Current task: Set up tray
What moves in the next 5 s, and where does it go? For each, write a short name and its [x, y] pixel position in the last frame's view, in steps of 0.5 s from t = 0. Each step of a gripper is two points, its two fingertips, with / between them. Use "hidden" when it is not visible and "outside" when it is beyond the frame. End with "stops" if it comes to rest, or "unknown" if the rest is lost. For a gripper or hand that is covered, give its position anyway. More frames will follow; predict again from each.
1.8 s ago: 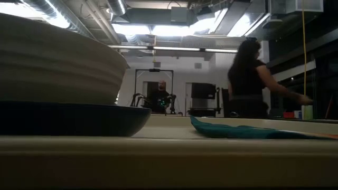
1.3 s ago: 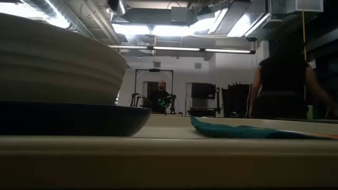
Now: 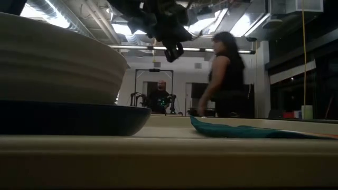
fork with orange handle: [215, 33] [235, 57] [256, 67] [272, 83] [276, 110] [273, 125] [270, 119] [269, 99] [272, 96] [277, 108] [283, 120]
teal cloth napkin: [251, 131] [251, 131] [251, 131] [251, 131] [251, 131] [251, 131] [256, 134] [260, 137] stops
beige tray: [169, 144] [169, 144] [169, 144] [169, 144] [169, 144] [169, 144] [169, 148] [169, 151] stops
robot's left gripper: [188, 36]/[188, 36] [195, 65]/[195, 64] [214, 65]/[214, 65] [221, 81]/[221, 80] [219, 104]/[219, 104] [217, 113]/[217, 112] [216, 110]/[216, 110] [220, 101]/[220, 101] [216, 81]/[216, 81] [218, 85]/[218, 85] [225, 101]/[225, 100]

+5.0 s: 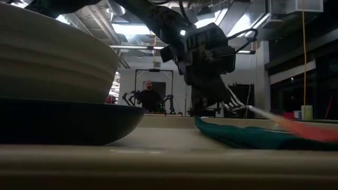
fork with orange handle: [283, 120] [285, 117] [280, 125] [280, 125] [280, 125] [280, 124] [279, 124] [279, 124] [278, 126] [276, 130] [275, 133]
robot's left gripper: [225, 101]/[225, 100] [232, 100]/[232, 100] [228, 105]/[228, 105] [228, 105]/[228, 105] [227, 105]/[228, 104] [227, 103]/[228, 100] [227, 103]/[228, 100] [228, 102]/[228, 100] [228, 106]/[228, 96] [227, 107]/[227, 95] [223, 110]/[224, 97]

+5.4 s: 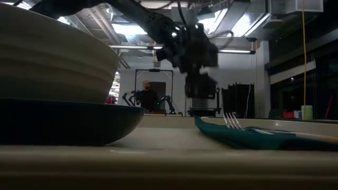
robot's left gripper: [215, 87]/[215, 72] outside outside outside outside [156, 15]/[158, 8] [164, 46]/[167, 41] [179, 62]/[183, 58] [185, 90]/[189, 88] [189, 106]/[193, 106] [186, 107]/[193, 106]
robot's right gripper: outside outside outside [208, 1]/[218, 12] [210, 7]/[219, 15] [223, 41]/[231, 44] [225, 56]/[233, 56] [223, 44]/[234, 46] outside outside outside

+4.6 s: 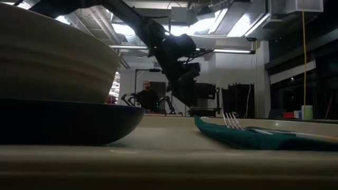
robot's left gripper: [191, 106]/[195, 105] [186, 107]/[194, 106] [190, 115]/[199, 115] [187, 119]/[195, 120] [188, 121]/[189, 121] [189, 118]/[189, 118] [188, 63]/[188, 63] outside outside outside outside

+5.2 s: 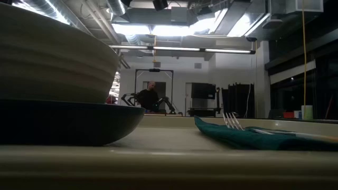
spoon with orange handle: hidden hidden hidden hidden hidden [207, 7] [210, 32] [216, 73] [226, 98] [242, 99] [253, 94]
robot's right gripper: outside outside outside outside outside [215, 2]/[215, 2] [218, 24]/[218, 24] [210, 53]/[210, 53] [215, 74]/[215, 74] [221, 66]/[221, 67] [219, 39]/[219, 40]

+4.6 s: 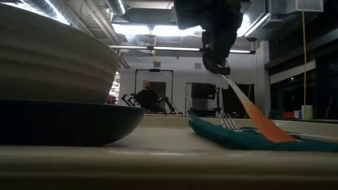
spoon with orange handle: [246, 99] [255, 93] [265, 87] [269, 104] [264, 111] [263, 111] [262, 113] [251, 115] [242, 120] [240, 124] [239, 125]
robot's right gripper: [219, 63]/[218, 64] [224, 38]/[224, 38] [226, 59]/[226, 59] [228, 74]/[228, 74] [222, 77]/[222, 78] [223, 77]/[222, 79] [222, 78]/[222, 79] [217, 88]/[217, 88] [217, 97]/[217, 97] [213, 104]/[213, 105] [213, 105]/[212, 106]

